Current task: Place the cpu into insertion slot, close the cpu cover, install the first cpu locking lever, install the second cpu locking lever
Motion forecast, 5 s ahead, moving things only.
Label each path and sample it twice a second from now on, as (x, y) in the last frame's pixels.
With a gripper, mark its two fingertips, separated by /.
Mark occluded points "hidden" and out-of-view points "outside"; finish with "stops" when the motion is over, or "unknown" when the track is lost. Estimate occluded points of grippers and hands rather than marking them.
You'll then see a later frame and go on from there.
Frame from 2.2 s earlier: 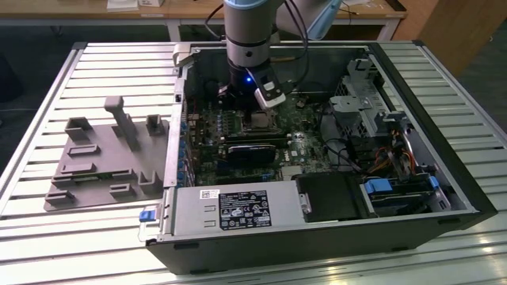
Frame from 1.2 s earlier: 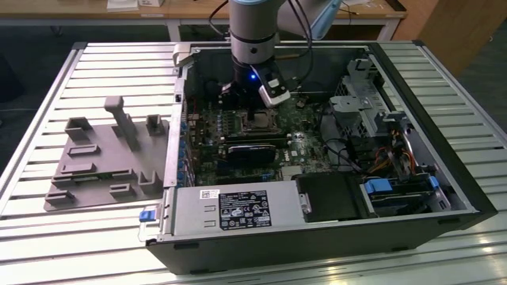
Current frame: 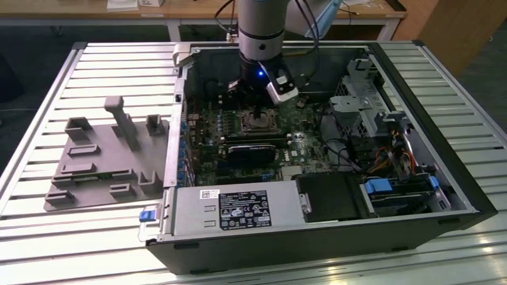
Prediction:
gripper: (257, 118)/(257, 118) (257, 114)/(257, 114) (258, 110)/(257, 110) (258, 109)/(257, 109) (258, 109)/(257, 109) (258, 109)/(257, 109) (255, 109)/(255, 109) (251, 109)/(251, 109) (246, 109)/(246, 109) (242, 110)/(241, 110) (238, 110)/(238, 110)

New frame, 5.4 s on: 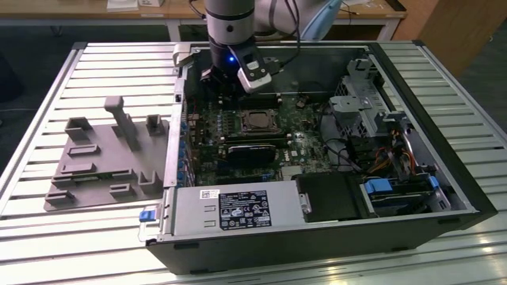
first metal CPU locking lever: (238, 104) (238, 104) (238, 104) (238, 104) (238, 104) (238, 104) (238, 104) (241, 103) (246, 103) (254, 105) (254, 105)
gripper: (236, 110)/(235, 110) (234, 108)/(234, 108) (233, 106)/(233, 106) (231, 102)/(231, 102) (230, 99)/(229, 99) (229, 96)/(229, 96) (230, 96)/(230, 96) (234, 96)/(234, 96) (243, 96)/(243, 96) stops

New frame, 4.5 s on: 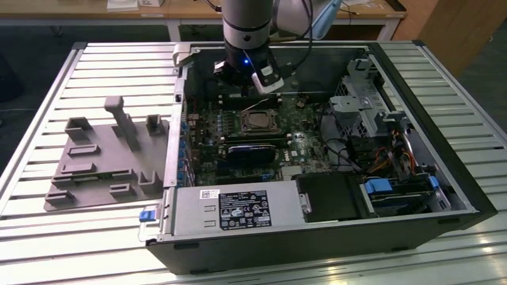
gripper: (245, 96)/(245, 96) (245, 96)/(245, 96) (247, 96)/(247, 96) (249, 97)/(249, 97) (252, 99)/(252, 99) (253, 100)/(253, 100) (253, 101)/(253, 101) (255, 101)/(255, 101) stops

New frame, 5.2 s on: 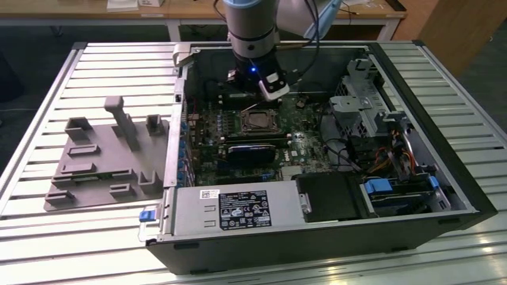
second metal CPU locking lever: (271, 120) (271, 120) (271, 120) (271, 120) (271, 120) (270, 120) (265, 122) (260, 124) stops

